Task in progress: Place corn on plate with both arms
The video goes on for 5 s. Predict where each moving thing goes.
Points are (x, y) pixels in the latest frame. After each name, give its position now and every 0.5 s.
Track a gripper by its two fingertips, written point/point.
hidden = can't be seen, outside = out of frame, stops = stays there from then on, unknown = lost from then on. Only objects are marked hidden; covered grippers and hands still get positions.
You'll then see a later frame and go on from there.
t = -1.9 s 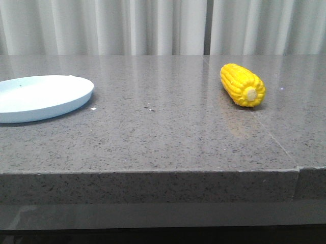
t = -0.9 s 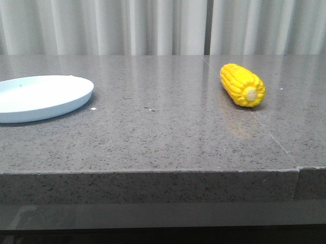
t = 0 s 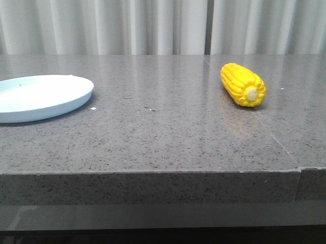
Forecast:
light blue plate: (33, 99) (33, 99) (33, 99) (33, 99) (33, 99) (33, 99) (36, 98) (71, 60) (103, 68) (132, 90) (144, 99)
robot's left gripper: outside outside outside outside outside outside outside (5, 41)/(6, 41) (84, 55)/(84, 55) (87, 78)/(98, 74) (7, 16)/(23, 14)

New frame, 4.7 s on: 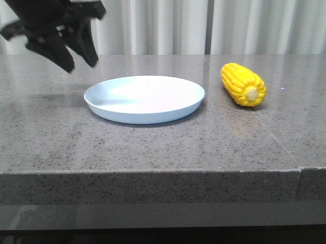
yellow corn cob: (243, 85) (243, 85) (243, 85) (243, 85) (243, 85) (243, 85) (243, 85) (230, 61) (177, 66) (153, 89) (136, 89)
robot's left gripper: (72, 61)/(90, 56) outside outside outside stops
robot's right gripper: outside outside outside outside outside (244, 43)/(280, 56) (226, 78)/(251, 86) (217, 40)/(239, 49) (149, 61)/(172, 73) (138, 71)/(171, 88) (177, 17)/(193, 26)

